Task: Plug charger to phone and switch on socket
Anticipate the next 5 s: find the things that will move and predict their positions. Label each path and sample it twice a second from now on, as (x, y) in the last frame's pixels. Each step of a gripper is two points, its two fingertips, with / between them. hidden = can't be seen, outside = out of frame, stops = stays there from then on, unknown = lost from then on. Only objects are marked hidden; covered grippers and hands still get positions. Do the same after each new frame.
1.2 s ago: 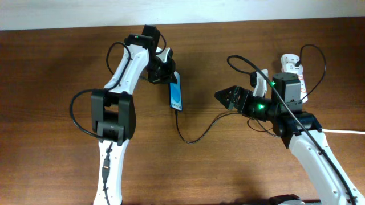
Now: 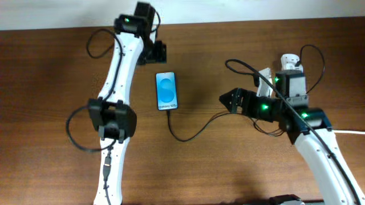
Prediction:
robot's left gripper: (145, 64)/(164, 62) (140, 42)/(169, 40) stops
robot's right gripper: (222, 98)/(241, 104) (304, 71)/(334, 87) outside (330, 67)/(344, 87) (306, 75)/(325, 90) (301, 77)/(320, 92) (299, 78)/(319, 92) (353, 54)/outside (269, 42)/(300, 46) (273, 53)/(306, 57) (286, 40)/(323, 42)

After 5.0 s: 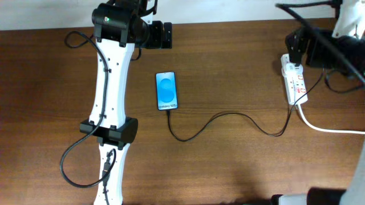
robot's left gripper: (140, 41)/(169, 40) (140, 41)/(170, 40) (140, 41)/(170, 40) (140, 42)/(170, 40) (140, 41)/(170, 40) (123, 71)/(159, 72) (104, 100)/(136, 102) (106, 122)/(137, 128) (109, 127)/(139, 134) (109, 127)/(139, 134) unknown
robot's right gripper: (286, 40)/(323, 42) (274, 85)/(309, 85) (271, 110)/(305, 108) (260, 123)/(289, 121) stops

